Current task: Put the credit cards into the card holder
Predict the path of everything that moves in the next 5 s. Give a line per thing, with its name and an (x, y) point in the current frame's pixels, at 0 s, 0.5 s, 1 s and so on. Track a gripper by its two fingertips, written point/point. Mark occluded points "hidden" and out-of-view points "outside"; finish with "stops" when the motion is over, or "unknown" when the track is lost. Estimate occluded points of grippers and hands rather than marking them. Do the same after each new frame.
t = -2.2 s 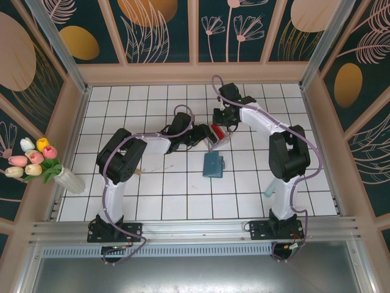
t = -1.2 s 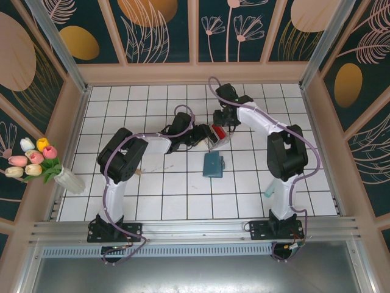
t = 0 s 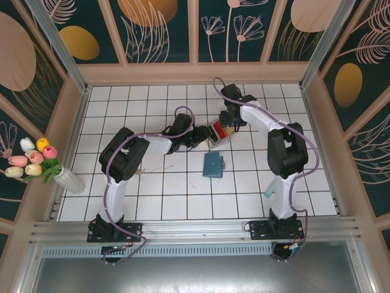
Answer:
gold credit card: (227, 128) (228, 128) (229, 128) (229, 127) (230, 127) (230, 127) (230, 127) (229, 124) (227, 134) (224, 147) (222, 158)
robot's left gripper: (203, 139)/(210, 134) (203, 139)/(210, 134) (204, 139)/(210, 134) (204, 139)/(210, 134) (204, 139)/(210, 134) (204, 138)/(210, 133) (204, 138)/(211, 133) (204, 138)/(211, 133) (201, 138)/(209, 133) (194, 152)/(203, 147) (193, 152)/(202, 148)
robot's right gripper: (225, 123)/(237, 122) (226, 125)/(238, 123) (228, 124)/(238, 122) (230, 123)/(237, 122) (231, 123)/(237, 122) (232, 122)/(237, 121) (233, 122)/(237, 121) (233, 119)/(235, 118) (233, 115)/(234, 115) (220, 149)/(221, 149) (224, 155)/(224, 155)

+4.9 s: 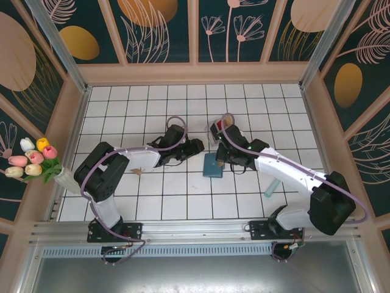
blue card holder: (213, 165) (213, 165) (213, 165) (213, 165) (212, 164) (211, 164) (210, 163) (209, 163) (208, 163) (197, 162) (197, 162)
gold credit card: (221, 157) (224, 161) (223, 164) (221, 162) (219, 160) (216, 158) (213, 156) (212, 155) (210, 155) (208, 156) (207, 157)
robot's left gripper: (193, 152)/(202, 148) (193, 153)/(203, 148) (196, 158)/(205, 154) (200, 160)/(208, 156) (202, 160)/(209, 157) (200, 161)/(209, 156) (198, 159)/(209, 154) (196, 157)/(209, 153) (194, 157)/(206, 154) (197, 155)/(200, 154) (195, 152)/(196, 152)
robot's right gripper: (223, 154)/(224, 154) (227, 158)/(228, 158) (226, 162)/(226, 162) (225, 161)/(225, 161) (220, 157)/(220, 157) (216, 156)/(216, 156) (213, 154)/(214, 154) (214, 153)/(214, 153) (213, 153)/(213, 153) stops

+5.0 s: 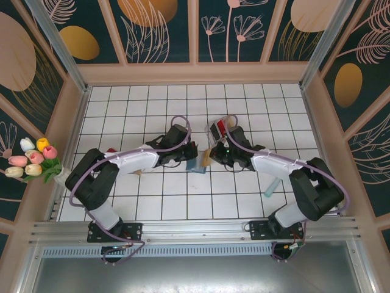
gold credit card: (207, 157) (213, 158) (215, 158) (210, 158) (204, 160) (197, 164) (199, 163) (200, 162) (197, 163) (194, 165) (191, 166)
robot's left gripper: (195, 152)/(196, 152) (185, 157)/(185, 157) (182, 162)/(182, 162) (181, 164)/(182, 164) (182, 164)/(182, 164) (177, 164)/(184, 160) (186, 163)/(187, 162) (185, 164)/(186, 164) (185, 164)/(186, 164) (185, 164)/(186, 163) (178, 161)/(184, 158)
robot's right gripper: (211, 155)/(211, 155) (218, 156)/(218, 156) (220, 155)/(220, 155) (217, 158)/(217, 158) (204, 158)/(204, 158) (201, 163)/(202, 163) (202, 162)/(202, 162) (205, 161)/(206, 161) (202, 162)/(203, 162) (199, 164)/(200, 164) (196, 163)/(196, 164)

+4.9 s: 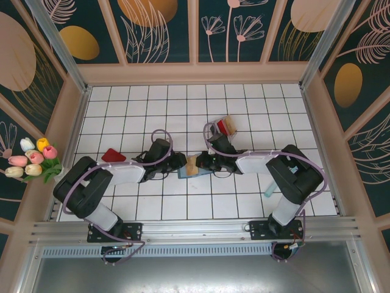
robot's left gripper: (180, 163)/(185, 160) (174, 166)/(179, 163) (177, 165)/(179, 164) (178, 166)/(180, 164) (178, 166)/(180, 165) (179, 167)/(180, 166) (179, 166)/(181, 165) (177, 154)/(184, 151) (194, 136)/(202, 132) (193, 133)/(200, 127) (193, 132)/(200, 127)
robot's right gripper: (196, 164)/(197, 164) (195, 164)/(195, 164) (193, 165)/(193, 165) (195, 165)/(195, 165) (194, 165)/(196, 166) (197, 167)/(198, 167) (194, 167)/(196, 168) (214, 134)/(222, 135) (221, 124)/(230, 123) (215, 126)/(223, 124) (214, 127)/(222, 125)

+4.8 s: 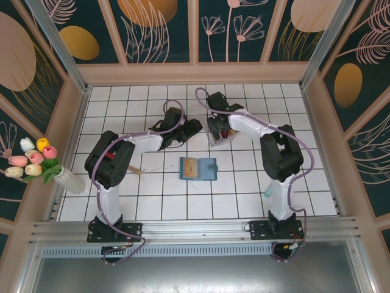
black credit card: (215, 132) (215, 132) (215, 133) (216, 133) (216, 133) (216, 133) (217, 133) (217, 132) (218, 129) (220, 125) (218, 123)
clear plastic box of cards: (222, 131) (222, 131) (222, 131) (222, 131) (223, 130) (223, 130) (223, 130) (224, 130) (228, 129) (232, 127) (233, 127)
robot's left gripper: (193, 133)/(200, 127) (191, 134)/(199, 128) (190, 135)/(198, 129) (190, 135)/(198, 129) (190, 135)/(198, 129) (190, 135)/(198, 129) (190, 135)/(198, 129) (190, 136)/(198, 129) (190, 136)/(198, 129) (190, 134)/(197, 128) (197, 126)/(201, 120)
robot's right gripper: (214, 127)/(222, 125) (212, 130)/(220, 127) (215, 129)/(222, 126) (217, 128)/(223, 125) (218, 128)/(223, 126) (218, 128)/(223, 126) (219, 128)/(224, 125) (220, 126)/(224, 125) (222, 123)/(223, 123) (220, 117)/(220, 117) (223, 119)/(223, 119)

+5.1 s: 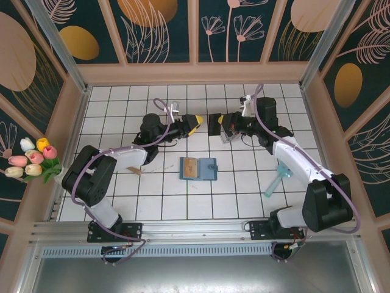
black credit card: (214, 125) (210, 124) (209, 128) (201, 148) (196, 161) (195, 163) (197, 165) (199, 168) stops
robot's left gripper: (199, 124)/(202, 120) (202, 125)/(203, 123) (202, 127)/(202, 127) (191, 153)/(191, 153) (191, 159)/(192, 159) (190, 162)/(191, 162) (192, 166)/(192, 165) (194, 167)/(194, 167) (190, 160)/(191, 160) (191, 167)/(191, 166) (194, 169)/(194, 169)
robot's right gripper: (220, 120)/(220, 120) (215, 119)/(215, 119) (214, 122)/(216, 123) (214, 154)/(220, 157) (215, 161)/(221, 164) (216, 164)/(221, 166) stops

